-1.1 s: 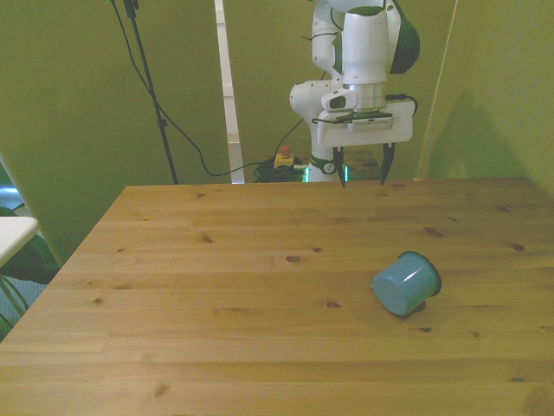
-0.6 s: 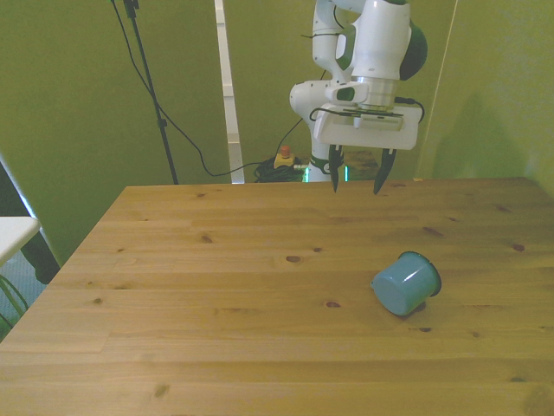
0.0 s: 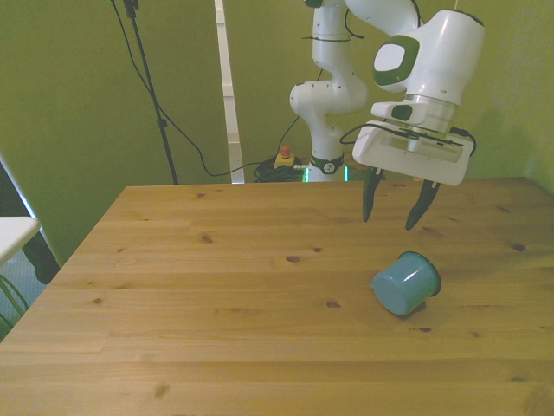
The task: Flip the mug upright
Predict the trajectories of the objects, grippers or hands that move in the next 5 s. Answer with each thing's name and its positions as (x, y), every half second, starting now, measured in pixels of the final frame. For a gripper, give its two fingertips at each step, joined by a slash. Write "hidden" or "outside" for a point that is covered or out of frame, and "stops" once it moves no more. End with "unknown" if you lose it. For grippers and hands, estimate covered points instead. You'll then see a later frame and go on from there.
blue enamel mug: (406, 283) (406, 283) (406, 283) (406, 283) (406, 283) (403, 283) (393, 279) (390, 268) (421, 223) (432, 230) (428, 248)
gripper: (366, 218)/(406, 226) (391, 230)/(425, 246) (393, 234)/(417, 260) (382, 234)/(401, 268) (380, 238)/(397, 274) (380, 242)/(395, 273) (383, 252)/(389, 266) (383, 258)/(384, 260) (411, 205)/(411, 205) (410, 225)/(410, 225) (404, 251)/(404, 251)

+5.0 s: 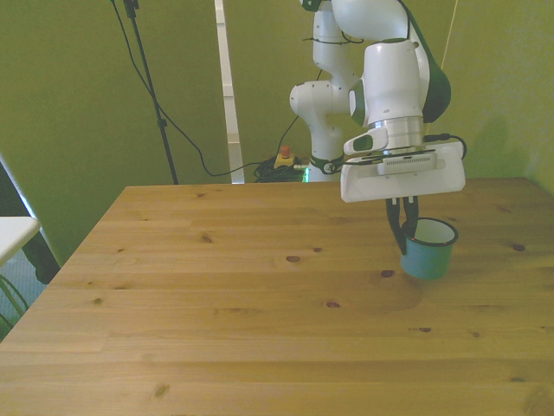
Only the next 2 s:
blue enamel mug: (428, 248) (413, 268) (416, 270) stops
gripper: (404, 251)/(404, 251) (391, 270)/(391, 270) (393, 272)/(393, 272) (401, 260)/(415, 259) (423, 202)/(459, 197)

